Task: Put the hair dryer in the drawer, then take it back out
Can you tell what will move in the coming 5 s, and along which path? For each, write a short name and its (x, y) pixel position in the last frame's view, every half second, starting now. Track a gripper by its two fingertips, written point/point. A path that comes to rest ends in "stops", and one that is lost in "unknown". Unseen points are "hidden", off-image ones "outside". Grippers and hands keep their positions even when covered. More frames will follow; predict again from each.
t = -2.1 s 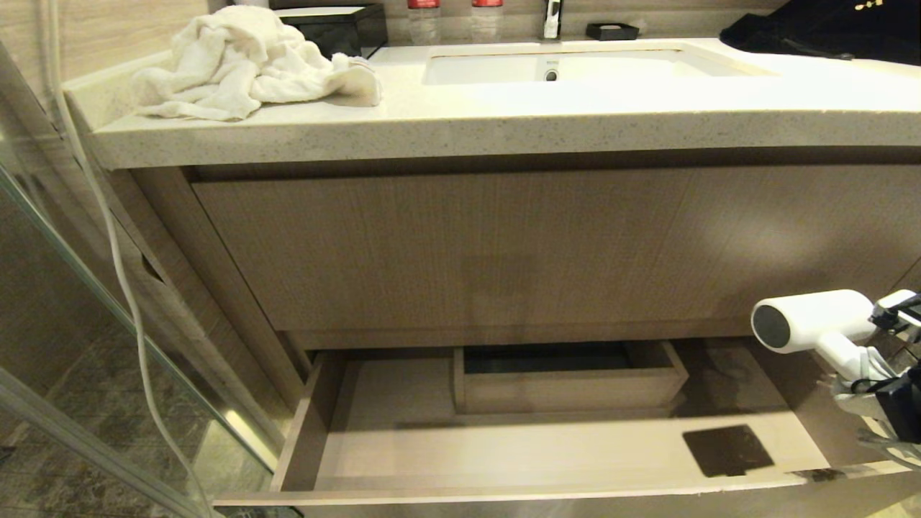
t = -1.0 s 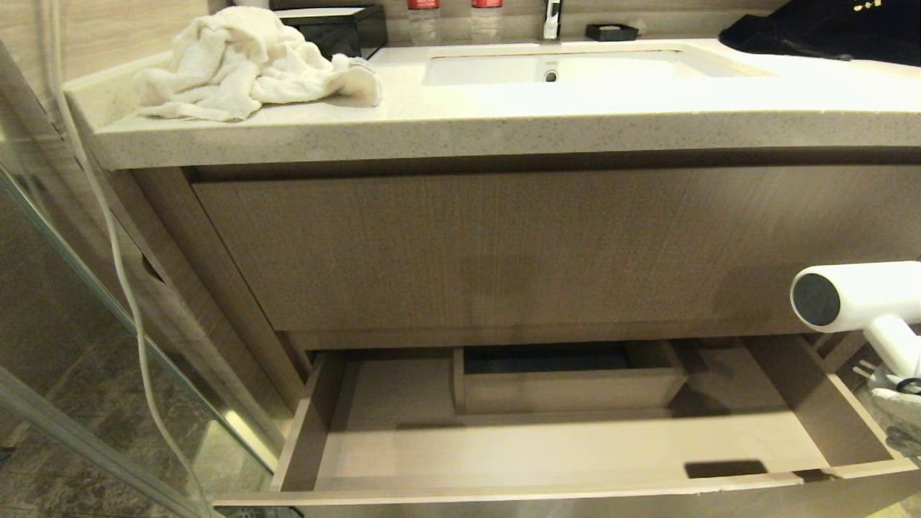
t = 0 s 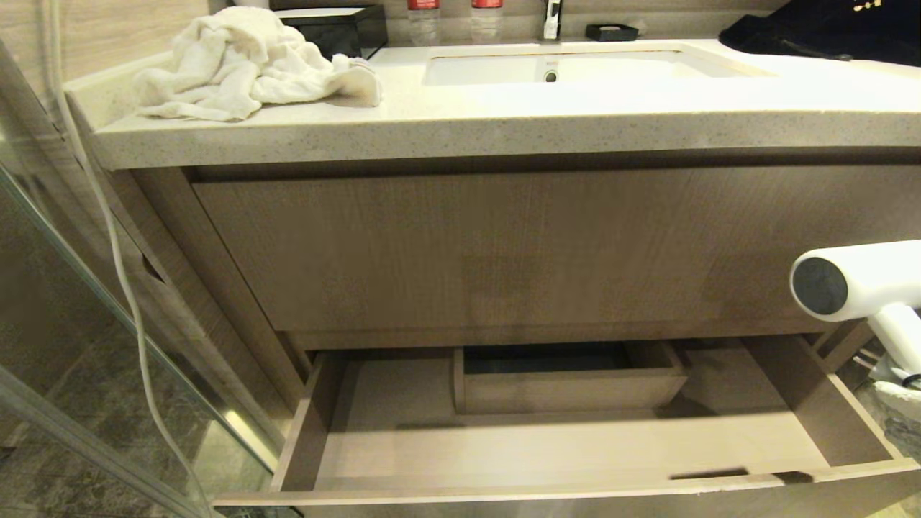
white hair dryer: (879, 305) (893, 272) (905, 256) (905, 256) (899, 261) (900, 262) (902, 260) (899, 262) stops
wooden vanity drawer: (570, 432) (570, 432) (570, 432) (570, 432) (570, 432) (569, 437) (567, 450) (561, 464) (555, 478) (553, 487) (553, 489)
robot's right gripper: (866, 378)/(907, 360) (882, 354)/outside (914, 356)/outside (914, 363)/outside (902, 365)/outside (901, 370)/outside (902, 371)/outside (904, 369)/outside (904, 368)/outside (903, 371)/outside (900, 374)/outside

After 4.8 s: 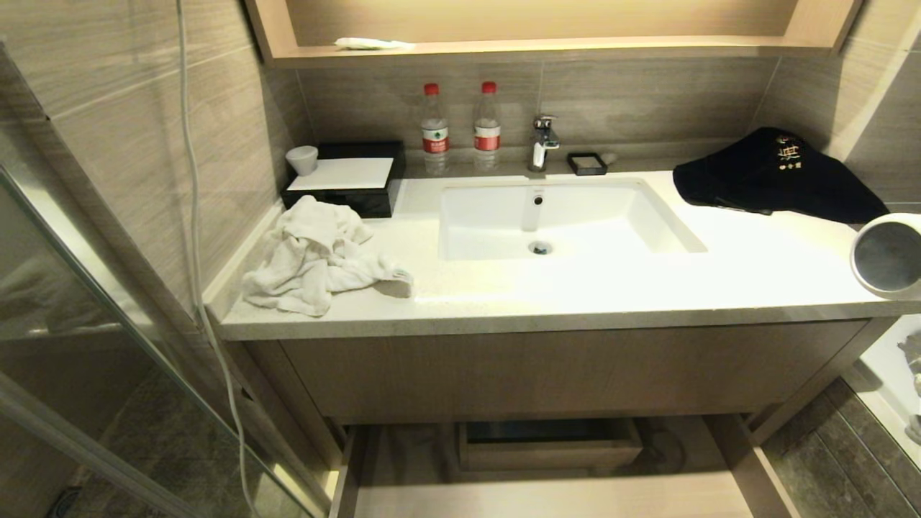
white hair dryer: (898, 266) (896, 269) (894, 275) (895, 266) (896, 248) (896, 223) (891, 213) (865, 234) (836, 257) (827, 269) (825, 285)
wooden vanity drawer: (553, 489) (553, 489) (553, 489) (554, 497) (560, 509) hidden hidden hidden hidden hidden hidden
robot's right gripper: (902, 371)/outside (898, 373)/outside (896, 376)/outside (898, 369)/outside (898, 349)/outside (896, 332)/outside (898, 275)/outside (848, 302)/(881, 284) (825, 294)/(852, 277) (815, 299)/(840, 284) (814, 294)/(857, 268)

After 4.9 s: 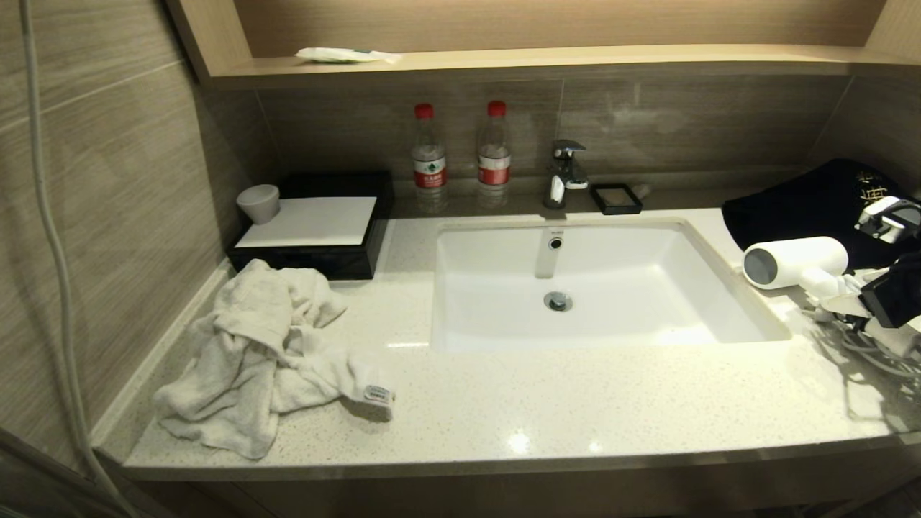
white hair dryer: (825, 285) (825, 285) (825, 285) (811, 274) (780, 248) (749, 225) (741, 205) (753, 171) (772, 129) (789, 83) (798, 55)
wooden vanity drawer: hidden hidden hidden hidden (558, 508) (553, 496) (551, 482) (555, 469) (559, 455) (563, 437) (565, 425)
robot's right gripper: (812, 297)/(852, 272) (874, 280)/outside outside outside outside outside (912, 427)/(914, 426) (910, 449)/(912, 448) (912, 469)/(914, 468) (913, 479)/(916, 478) (913, 511)/(915, 510)

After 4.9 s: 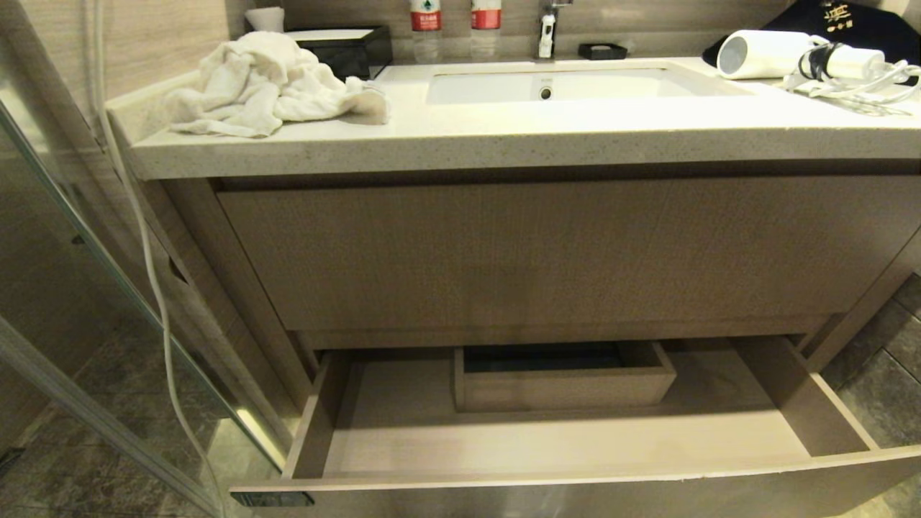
white hair dryer: (793, 60) (811, 39) (819, 29) stops
wooden vanity drawer: (564, 426) (568, 423) (570, 422) (570, 422) (570, 411) (570, 391) (570, 371) (570, 363) stops
robot's right gripper: (913, 493)/(916, 492) outside (849, 456)/(851, 455) (850, 486)/(851, 485) (830, 477)/(831, 476) (798, 401)/(800, 400) (807, 346)/(809, 345) (885, 399)/(887, 398) outside outside outside

